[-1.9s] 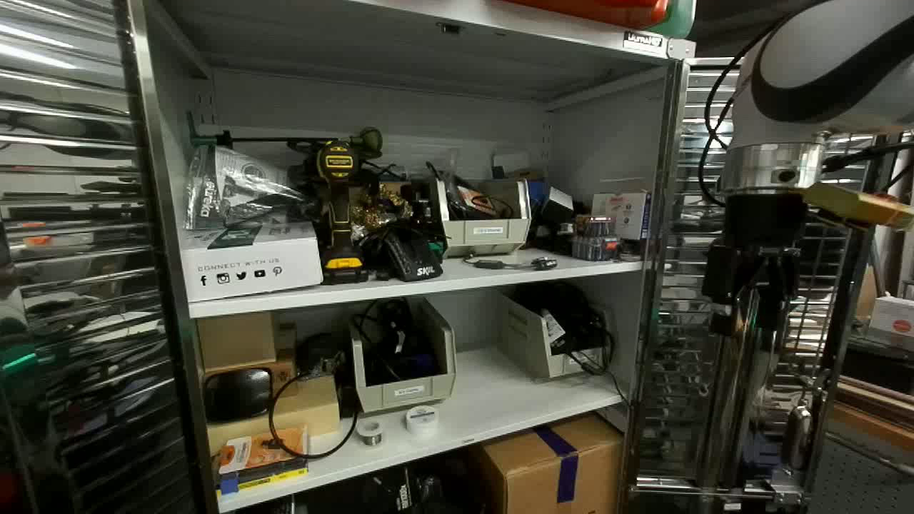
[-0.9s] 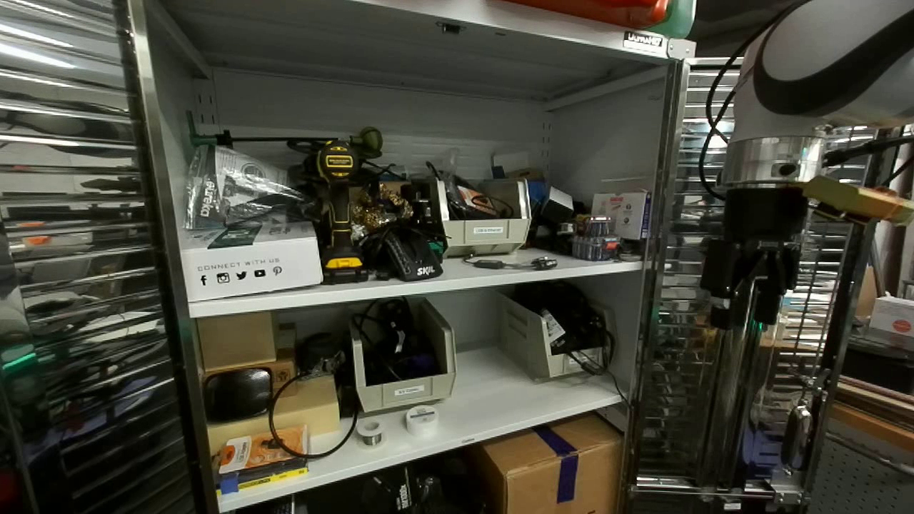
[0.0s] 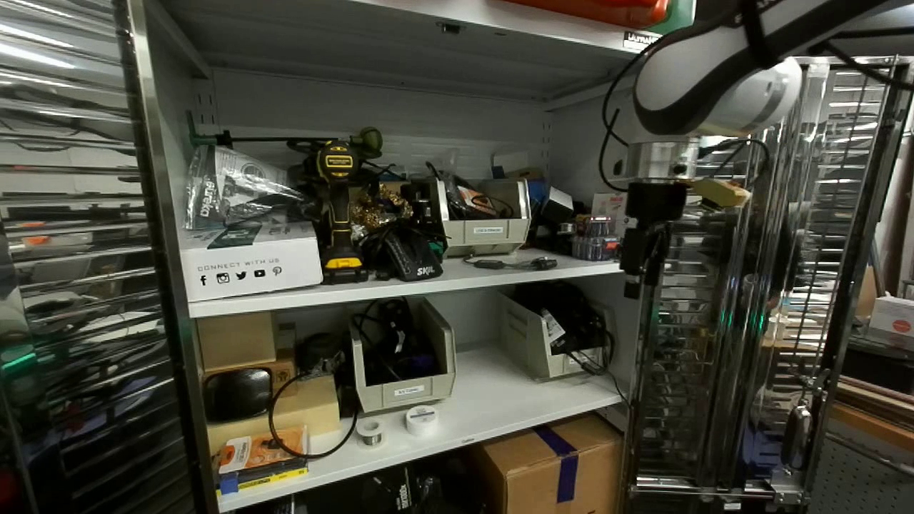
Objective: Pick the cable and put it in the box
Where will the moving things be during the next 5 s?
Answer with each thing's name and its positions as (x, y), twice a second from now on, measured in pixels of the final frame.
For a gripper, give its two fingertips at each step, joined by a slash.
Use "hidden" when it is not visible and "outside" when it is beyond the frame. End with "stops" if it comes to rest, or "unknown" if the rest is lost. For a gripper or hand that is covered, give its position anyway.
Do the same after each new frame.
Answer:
short black adapter cable: (511, 263) (511, 263) (511, 263) (511, 263) (511, 263) (514, 263) (526, 262) (546, 271) (546, 281) (544, 288) (561, 275)
gripper: (651, 287)/(634, 299) (568, 260)/(557, 274) (538, 250)/(530, 262) (514, 263)/(510, 271) (504, 266)/(505, 275) (502, 265)/(503, 271) (514, 263)/(516, 268) (539, 267)/(538, 272) (534, 266)/(528, 272) (534, 270)/(524, 276) (552, 262)/(539, 265)

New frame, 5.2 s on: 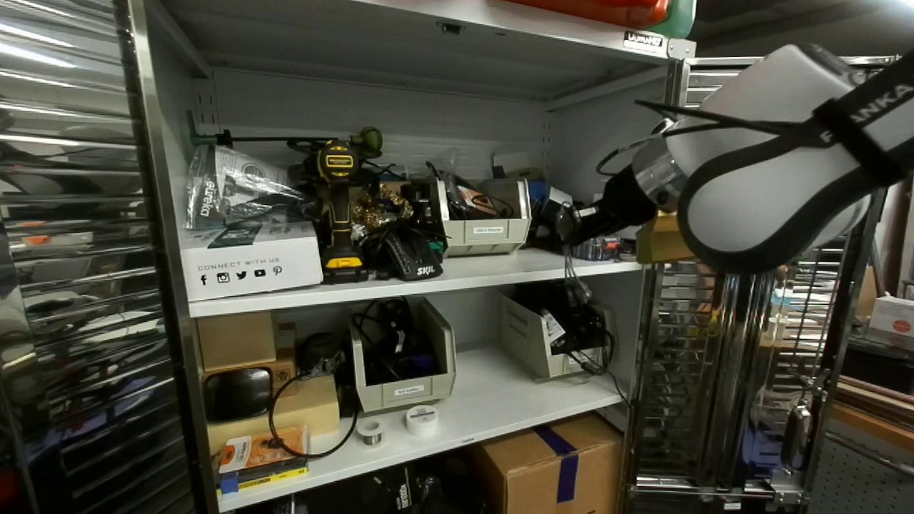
short black adapter cable: (571, 266) (561, 215) (551, 165) (522, 165) (490, 173) (483, 178) (479, 184) (477, 189) (478, 195) (480, 200) (481, 203)
gripper: (568, 243)/(554, 244) (573, 154)/(557, 151) (562, 138)/(547, 134) (521, 160)/(506, 157) (502, 163)/(488, 158) (498, 164)/(484, 159) (474, 163)/(461, 158) (480, 168)/(465, 162) (493, 167)/(459, 155) (496, 171)/(459, 159) (519, 179)/(478, 170)

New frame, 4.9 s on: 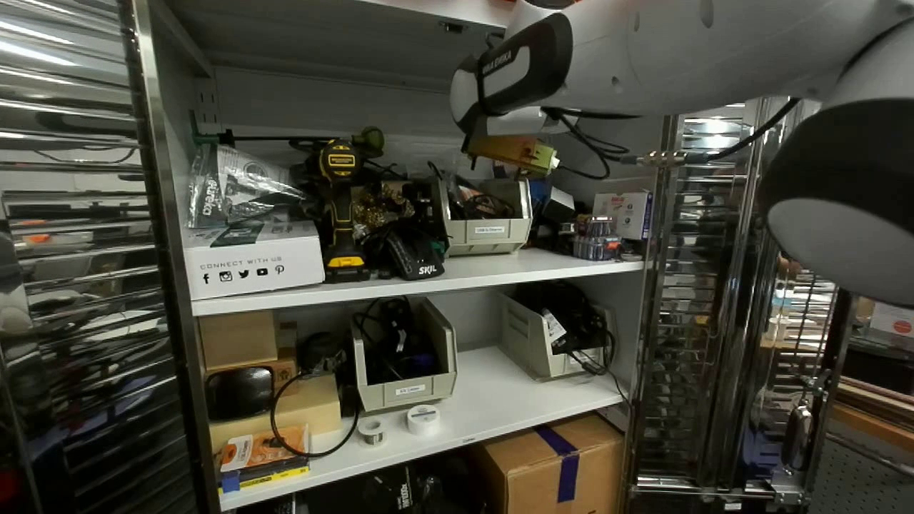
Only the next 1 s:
gripper: (515, 177)/(476, 167) (546, 236)/(499, 234) (611, 303)/(558, 306)

